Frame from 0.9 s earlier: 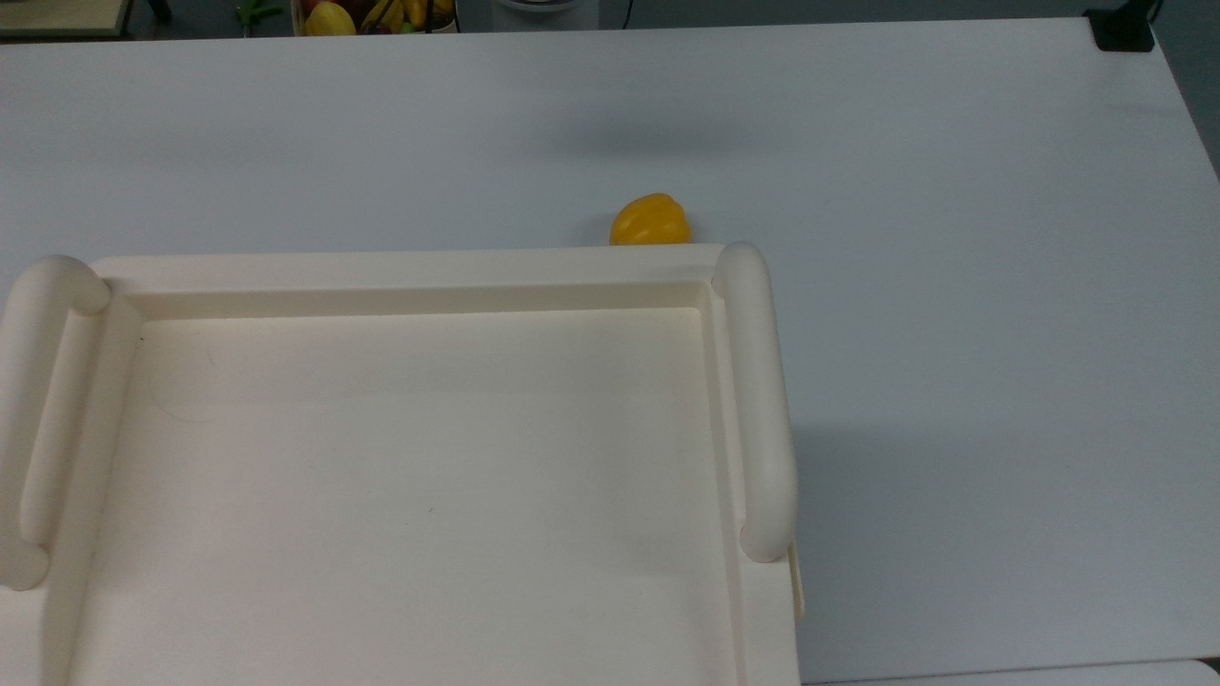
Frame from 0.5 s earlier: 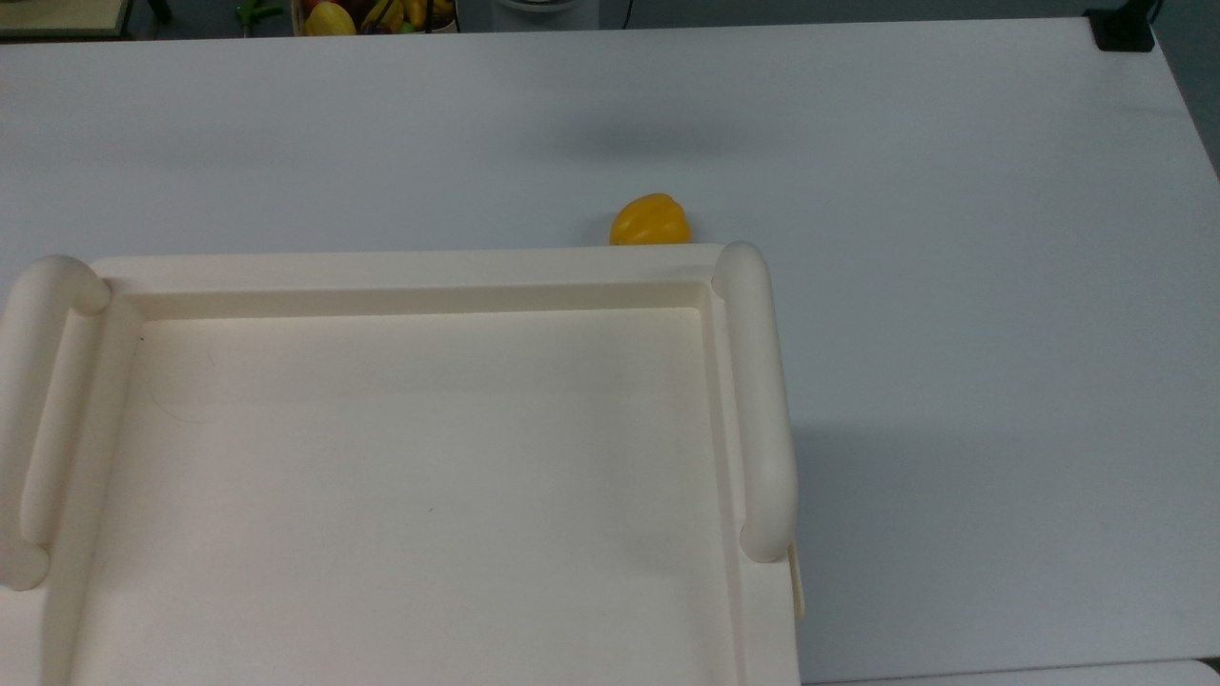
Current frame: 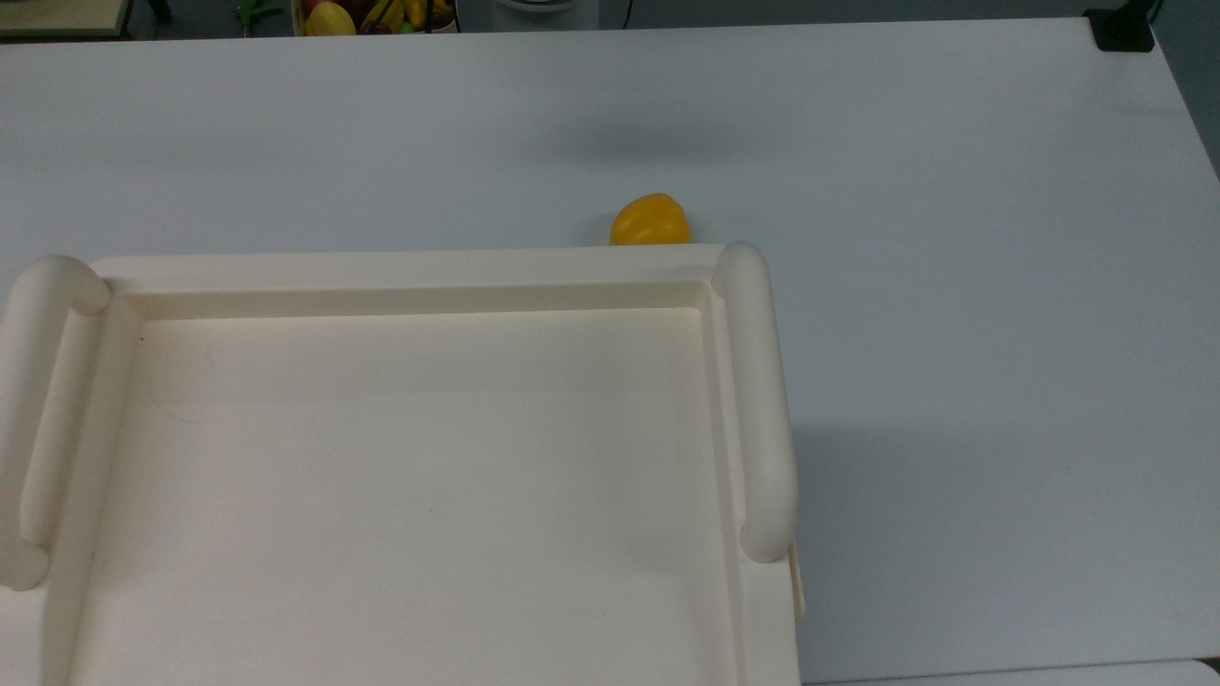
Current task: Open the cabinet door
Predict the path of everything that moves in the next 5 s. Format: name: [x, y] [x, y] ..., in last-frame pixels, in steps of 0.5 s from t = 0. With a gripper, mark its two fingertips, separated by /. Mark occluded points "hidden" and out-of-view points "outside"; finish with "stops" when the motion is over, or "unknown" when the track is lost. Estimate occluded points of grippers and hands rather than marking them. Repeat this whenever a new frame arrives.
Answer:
cream cabinet door: hidden hidden hidden hidden hidden hidden hidden [446, 282] [425, 254] [378, 221] [324, 200]
gripper: outside [497, 107]/[611, 96] [571, 228]/[647, 219] [615, 296]/[686, 286] [616, 331]/[679, 322] [623, 332]/[649, 328] [619, 308]/[645, 304] [595, 217]/[615, 214] [547, 138]/[565, 137] [436, 95]/[484, 95] outside/[409, 3]

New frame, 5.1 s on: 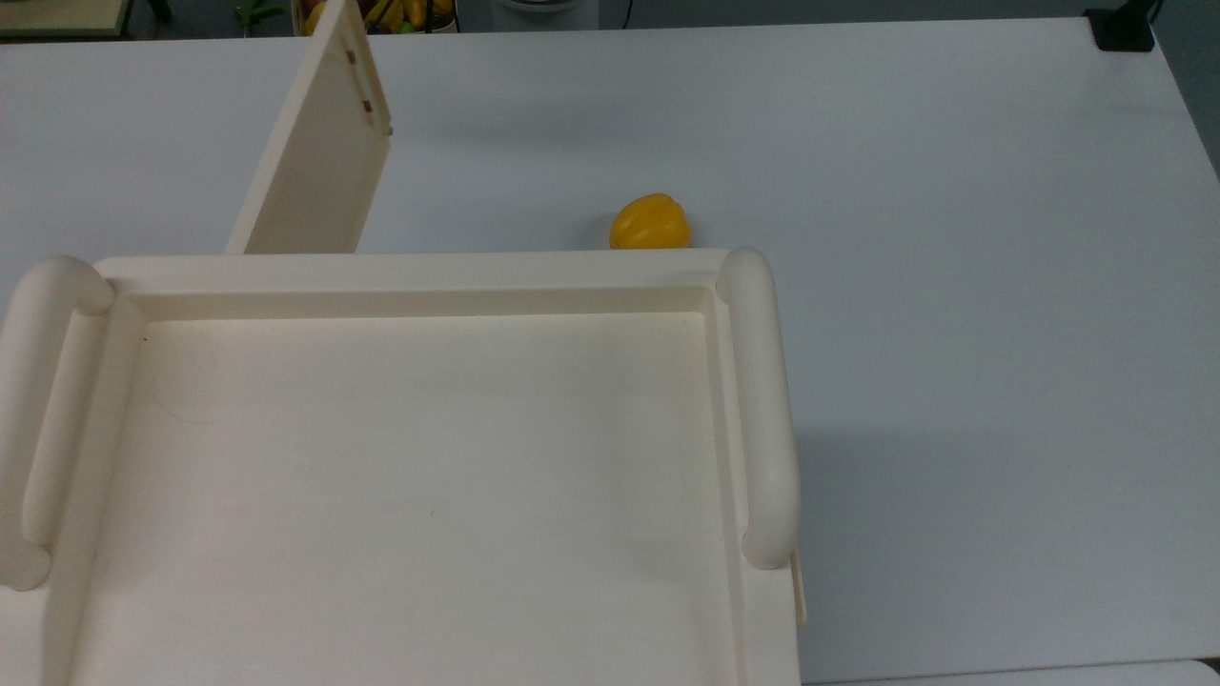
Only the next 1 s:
cream cabinet door: [313, 196] [269, 193] [250, 194]

